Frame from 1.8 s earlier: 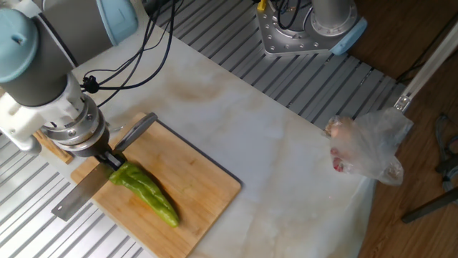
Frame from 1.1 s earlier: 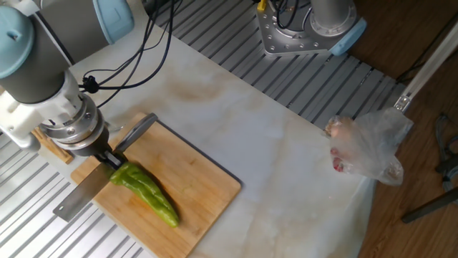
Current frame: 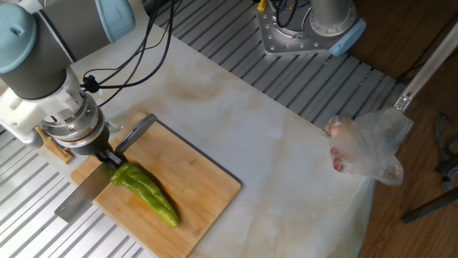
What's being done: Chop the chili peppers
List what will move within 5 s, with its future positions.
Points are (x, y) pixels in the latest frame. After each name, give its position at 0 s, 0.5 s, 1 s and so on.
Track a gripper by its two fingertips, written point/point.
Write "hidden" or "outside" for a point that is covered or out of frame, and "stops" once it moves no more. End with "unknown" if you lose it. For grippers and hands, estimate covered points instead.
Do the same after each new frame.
steel cleaver knife: (102, 171) (102, 171) (101, 171) (101, 168) (102, 168) (103, 166) (101, 160) (101, 159) (103, 158) (106, 158) (109, 158)
gripper: (113, 167)/(113, 167) (113, 168)/(112, 167) (112, 166)/(111, 166) (112, 164)/(112, 163) (114, 162)/(113, 162) (116, 163)/(116, 163) (112, 154)/(111, 153) (111, 152)/(111, 152) (114, 152)/(114, 152) (117, 151)/(117, 151) (122, 153)/(121, 152)

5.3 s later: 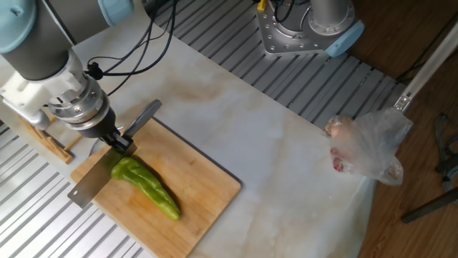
steel cleaver knife: (110, 158) (107, 160) (104, 165) (101, 170) (97, 170) (93, 169) (94, 169) (97, 168) (101, 166) (105, 166) (110, 168)
gripper: (122, 154)/(122, 154) (120, 153)/(120, 153) (118, 162)/(117, 162) (113, 165)/(112, 165) (111, 169)/(111, 169) (104, 163)/(104, 162) (105, 160)/(105, 159) (110, 158)/(110, 158) (116, 156)/(115, 155) (117, 157)/(117, 157) (124, 158)/(123, 157)

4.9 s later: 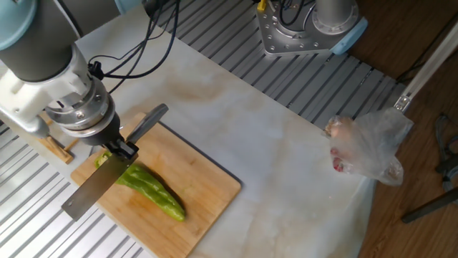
gripper: (123, 158)/(123, 157) (125, 158)/(124, 157) (124, 160)/(124, 160) (125, 162)/(124, 162) (126, 163)/(125, 163) (126, 164)/(126, 164) (126, 163)/(126, 162) (126, 163)/(126, 163) stops

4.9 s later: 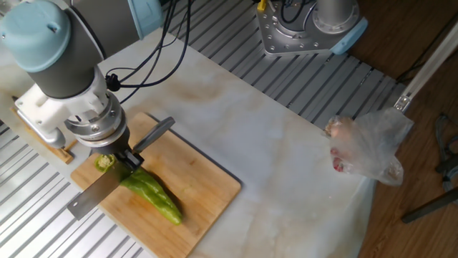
steel cleaver knife: (117, 172) (118, 172) (118, 172) (117, 173) (117, 173) (117, 173) (116, 173) (114, 173) (109, 178) (108, 178) (107, 173)
gripper: (129, 165)/(128, 165) (129, 166)/(129, 166) (130, 168)/(129, 167) (129, 167)/(129, 166) (129, 166)/(129, 166) (127, 170)/(126, 169) (123, 169)/(123, 169) (121, 174)/(121, 173) (118, 175)/(118, 175) (117, 174)/(117, 174) (119, 167)/(118, 167)

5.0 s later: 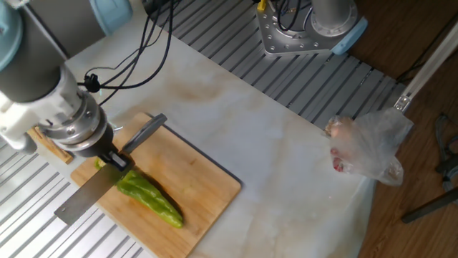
steel cleaver knife: (107, 173) (109, 172) (117, 175) (122, 177) (124, 177) (124, 175) (125, 176) (125, 177) (126, 179) stops
gripper: (119, 167)/(119, 167) (123, 165)/(122, 164) (129, 167)/(129, 166) (134, 169)/(134, 169) (136, 169)/(135, 169) (135, 167)/(135, 166) (136, 168)/(136, 168) (136, 170)/(136, 170) (137, 172)/(137, 172) (137, 173)/(137, 172) (139, 176)/(138, 176)

